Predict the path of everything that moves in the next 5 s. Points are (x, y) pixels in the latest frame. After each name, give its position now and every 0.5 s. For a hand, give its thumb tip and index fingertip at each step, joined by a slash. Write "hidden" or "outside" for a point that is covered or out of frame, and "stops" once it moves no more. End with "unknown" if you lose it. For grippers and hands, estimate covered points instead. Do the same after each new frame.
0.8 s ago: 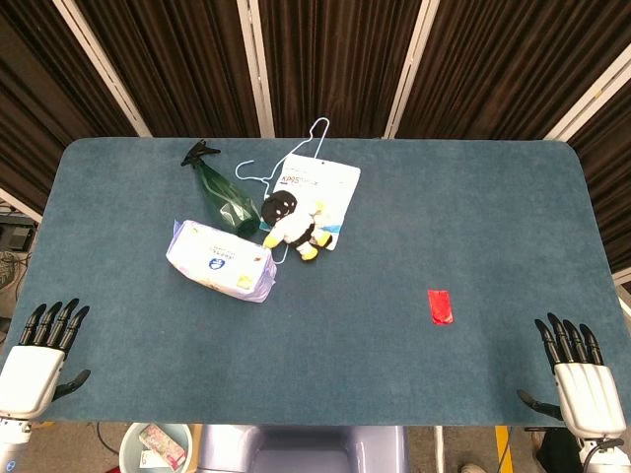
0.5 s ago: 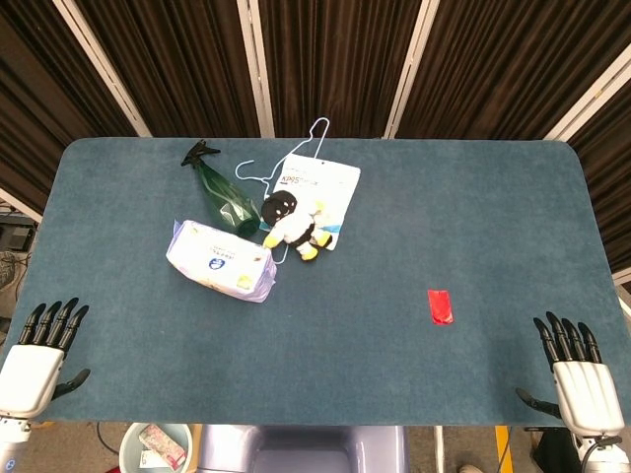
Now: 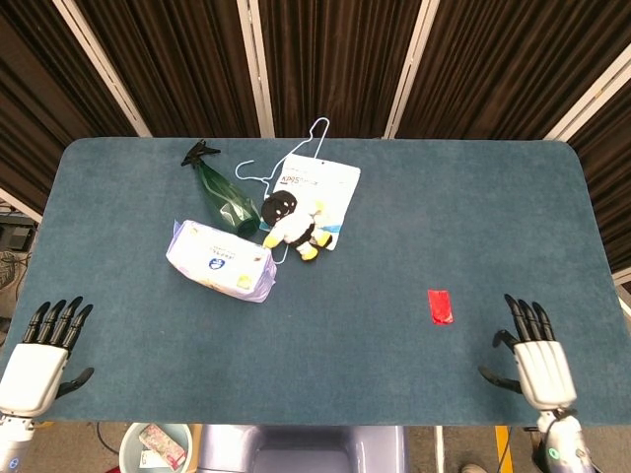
red tape strip: (440, 306) (440, 306) (440, 306) (440, 306) (440, 306) (440, 306) (440, 306) (440, 305) (441, 300) (445, 271) (451, 256)
left robot hand: (93, 370)/(92, 305) (98, 363)/(97, 301) (100, 357)/(99, 297) (98, 353)/(98, 293) (97, 352)/(97, 292) (95, 351)/(95, 291) (95, 352)/(95, 292) (95, 352)/(94, 291) (94, 351)/(93, 291) (92, 350)/(90, 290) (89, 352)/(85, 291)
right robot hand: (480, 369)/(495, 345) (457, 351)/(468, 331) (441, 337)/(451, 320) (437, 331)/(447, 314) (435, 326)/(444, 311) (432, 322)/(442, 309) (438, 316)/(445, 313) (438, 315)/(444, 313) (444, 304)/(448, 301) (451, 269)/(455, 266) (461, 253)/(465, 250)

